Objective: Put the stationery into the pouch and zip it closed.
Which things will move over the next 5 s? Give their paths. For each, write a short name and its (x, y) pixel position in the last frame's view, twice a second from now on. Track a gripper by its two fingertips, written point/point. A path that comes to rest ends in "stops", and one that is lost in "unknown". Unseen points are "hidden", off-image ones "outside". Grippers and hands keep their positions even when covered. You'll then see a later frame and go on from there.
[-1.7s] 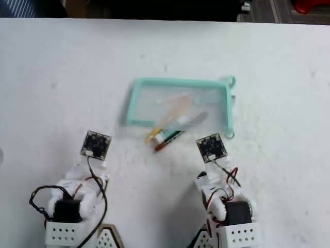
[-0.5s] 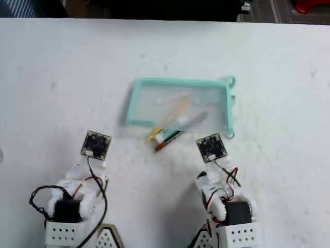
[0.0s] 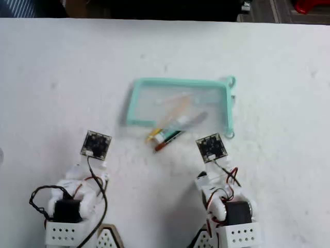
left gripper: (96, 162)/(99, 163) (96, 162)/(99, 163) (96, 162)/(99, 163) (96, 162)/(99, 163) (98, 151)/(100, 152) (105, 136)/(108, 137) (115, 122)/(117, 123) (120, 114)/(122, 115) stops
right gripper: (208, 168)/(211, 167) (208, 168)/(211, 167) (208, 168)/(211, 167) (208, 168)/(211, 167) (208, 168)/(211, 167) (208, 168)/(211, 167) (208, 168)/(211, 167) (217, 164)/(221, 164) (240, 155)/(243, 154) (263, 145)/(266, 145) (259, 129)/(263, 129)

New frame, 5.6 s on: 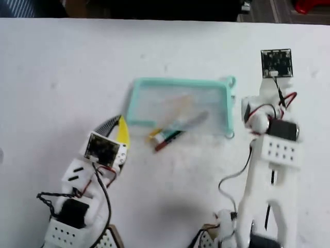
translucent mint zipper pouch: (179, 107) (169, 102) (159, 96) stops
left gripper: (120, 115)/(122, 116) (124, 116)/(126, 117) (127, 117)/(129, 118) (128, 117)/(130, 118) (128, 117)/(130, 118) (128, 117)/(130, 118) (128, 117)/(130, 118) (128, 117)/(130, 118) (128, 117)/(130, 118) (124, 120)/(132, 122) (123, 123)/(132, 125)
right gripper: (255, 110)/(259, 110) (233, 110)/(237, 109) (211, 111)/(216, 109) (213, 115)/(227, 105) (214, 115)/(233, 107) (212, 116)/(232, 115) (211, 117)/(228, 120) (211, 118)/(222, 120) (212, 118)/(216, 120) stops

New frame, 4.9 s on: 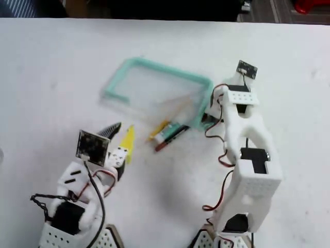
translucent mint zipper pouch: (158, 94) (158, 94) (158, 94) (158, 95) (157, 99) (156, 102) (150, 107) (144, 109) (136, 109) (131, 108) (130, 107)
left gripper: (121, 122)/(133, 125) (119, 122)/(121, 123) (108, 118)/(110, 118) (113, 119)/(118, 122) (121, 124)/(132, 132) (129, 128)/(145, 142) (131, 119)/(152, 133) (132, 118)/(154, 132) (126, 115)/(144, 133) (119, 115)/(135, 129) (115, 119)/(129, 124)
right gripper: (212, 118)/(216, 120) (212, 118)/(216, 120) (212, 117)/(216, 120) (207, 111)/(212, 112) (196, 96)/(202, 96) (185, 82)/(192, 80) (170, 75)/(178, 71) (141, 77)/(149, 73) (118, 89)/(127, 84) (113, 85)/(121, 81) (114, 70)/(121, 66)

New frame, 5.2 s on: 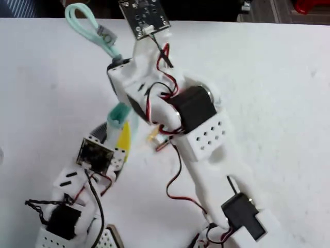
translucent mint zipper pouch: (129, 107) (129, 107) (129, 107) (128, 106) (129, 109) (129, 109) (128, 109) (126, 108) (123, 108) (120, 109) (119, 110)
left gripper: (113, 120)/(127, 121) (113, 120)/(128, 121) (113, 120)/(128, 121) (113, 120)/(128, 121) (114, 121)/(128, 124) (114, 121)/(128, 124) (112, 120)/(126, 123) (109, 120)/(125, 121) (105, 121)/(126, 120) (101, 123)/(128, 122) (101, 123)/(129, 123)
right gripper: (114, 64)/(121, 60) (133, 47)/(140, 44) (148, 32)/(155, 29) (150, 22)/(157, 20) (156, 28)/(172, 27) (182, 49)/(203, 48) (199, 76)/(220, 73) (198, 92)/(218, 89) (194, 103)/(214, 101) (194, 110)/(211, 109) (195, 112)/(211, 113)

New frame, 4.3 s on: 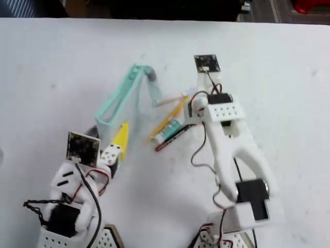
translucent mint zipper pouch: (121, 109) (120, 110) (119, 111) (120, 111) (120, 111) (118, 111) (117, 112) (120, 113) (126, 115) stops
red and black marker: (181, 131) (181, 131) (182, 132) (183, 134) (188, 138) (193, 138) (199, 109) (179, 81) (136, 70) (127, 79) (128, 92)
left gripper: (102, 122)/(128, 121) (101, 123)/(128, 123) (101, 123)/(129, 124) (102, 123)/(130, 124) (102, 123)/(130, 125) (100, 125)/(130, 126) (98, 127)/(129, 127) (102, 127)/(132, 128) (110, 126)/(138, 130) stops
right gripper: (193, 109)/(211, 107) (195, 111)/(211, 112) (195, 113)/(210, 115) (195, 114)/(205, 116) (193, 115)/(200, 116) (197, 113)/(204, 115) (206, 80)/(214, 83) (183, 52)/(193, 52) (129, 44)/(143, 39) (119, 55)/(134, 50) (126, 66)/(143, 61)

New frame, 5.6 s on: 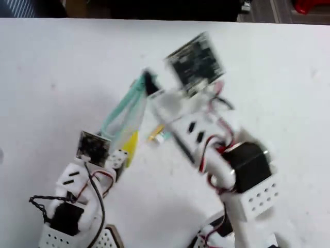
pale pink and white pen: hidden (183, 95) (183, 95) (183, 95) (183, 95) (183, 95) (183, 97) (186, 100) (190, 100) (193, 101) (195, 101)
yellow pen: (169, 119) (169, 119) (169, 119) (169, 119) (169, 119) (169, 119) (170, 119) (172, 122) (174, 127) (177, 131) (179, 135)
green and white glue stick: (171, 130) (171, 130) (171, 130) (171, 130) (171, 130) (171, 130) (171, 130) (173, 131) (176, 134) (180, 137) (184, 140)
right gripper: (145, 71)/(172, 64) (196, 80)/(216, 79) (198, 95)/(216, 96) (195, 85)/(210, 92) (191, 87)/(205, 94) (187, 88)/(201, 94) (192, 88)/(202, 95) (196, 87)/(202, 93) (197, 86)/(203, 90) (201, 84)/(207, 88) (204, 83)/(209, 86)

